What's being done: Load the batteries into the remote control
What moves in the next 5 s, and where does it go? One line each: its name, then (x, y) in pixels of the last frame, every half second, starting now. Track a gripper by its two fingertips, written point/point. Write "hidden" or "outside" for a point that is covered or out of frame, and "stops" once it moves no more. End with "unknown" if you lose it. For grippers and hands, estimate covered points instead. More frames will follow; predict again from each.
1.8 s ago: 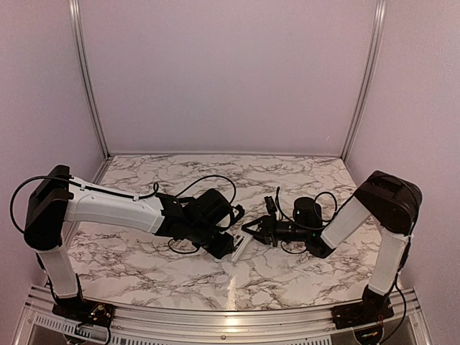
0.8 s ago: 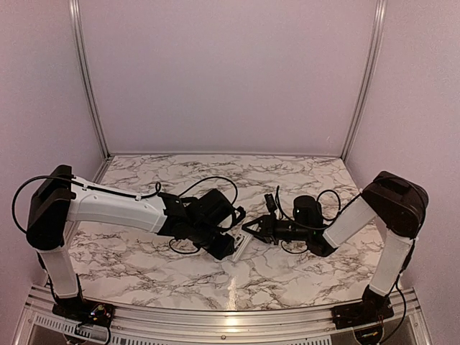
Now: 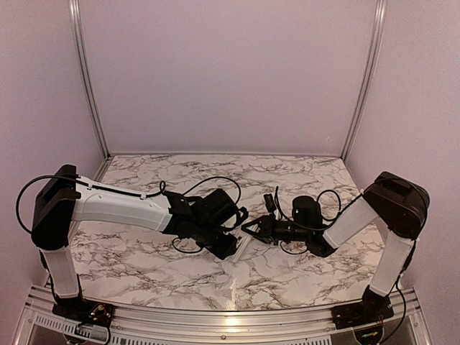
white remote control: (239, 239) (240, 239) (241, 238) (241, 236) (240, 235) (240, 233) (240, 232) (240, 232) (241, 231) stops
robot's left gripper: (228, 247)/(234, 251) (228, 247)/(235, 253) (227, 247)/(238, 255) (220, 236)/(241, 253) (213, 226)/(230, 237) (218, 234)/(232, 241) (219, 232)/(233, 239) (220, 233)/(234, 240) (221, 236)/(235, 243) stops
robot's right gripper: (242, 228)/(244, 230) (242, 227)/(244, 229) (245, 226)/(246, 228) (246, 222)/(247, 224) (245, 221)/(245, 223) (243, 220)/(243, 222) (241, 218)/(241, 220) (243, 217)/(243, 219) (245, 216)/(245, 218) stops

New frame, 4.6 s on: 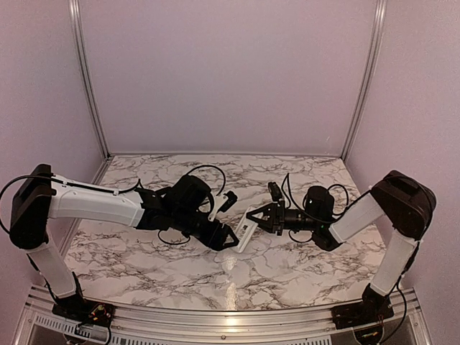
white remote control: (244, 229) (243, 228) (242, 218) (241, 213) (241, 213) (240, 213) (241, 210) (240, 209) (240, 206) (241, 203) (243, 188)
robot's left gripper: (224, 236)/(236, 245) (219, 233)/(235, 244) (211, 219)/(224, 234) (214, 211)/(236, 230) (230, 207)/(253, 223) (236, 214)/(249, 222) (244, 212)/(250, 223) (248, 210)/(249, 223) (246, 206)/(249, 218) (241, 199)/(247, 218) (211, 182)/(226, 197)
robot's right gripper: (247, 214)/(247, 217) (245, 213)/(245, 215) (244, 205)/(244, 205) (241, 199)/(243, 199) (240, 201)/(242, 201) (240, 201)/(243, 202) (258, 184)/(254, 176) (258, 194)/(246, 177) (245, 193)/(239, 185) (244, 193)/(238, 185) (243, 170)/(247, 167)

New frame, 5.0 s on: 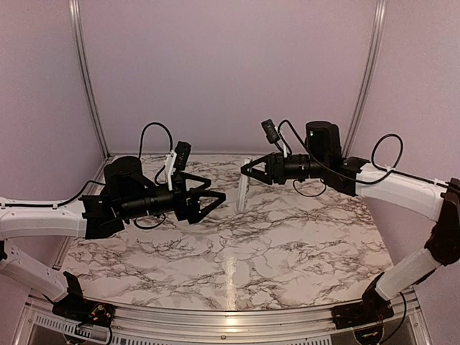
white remote control: (244, 185) (265, 211) (275, 216) (279, 217) (279, 217) (279, 217) (279, 217) (270, 219) stops
robot's left gripper: (210, 182)/(224, 196) (200, 186)/(219, 194) (197, 197)/(216, 206) (196, 200)/(214, 209) (197, 202)/(215, 211) (201, 198)/(220, 206) (201, 198)/(220, 206) (202, 198)/(220, 207) (192, 181)/(214, 185) (148, 164)/(176, 164) (144, 199)/(171, 200)
robot's right gripper: (242, 170)/(247, 168) (257, 202)/(267, 198) (268, 207)/(278, 203) (267, 212)/(277, 208) (263, 210)/(280, 204) (291, 207)/(310, 202) (291, 217)/(309, 210) (281, 224)/(298, 217) (278, 209)/(297, 202) (267, 183)/(286, 177) (265, 204)/(282, 198)

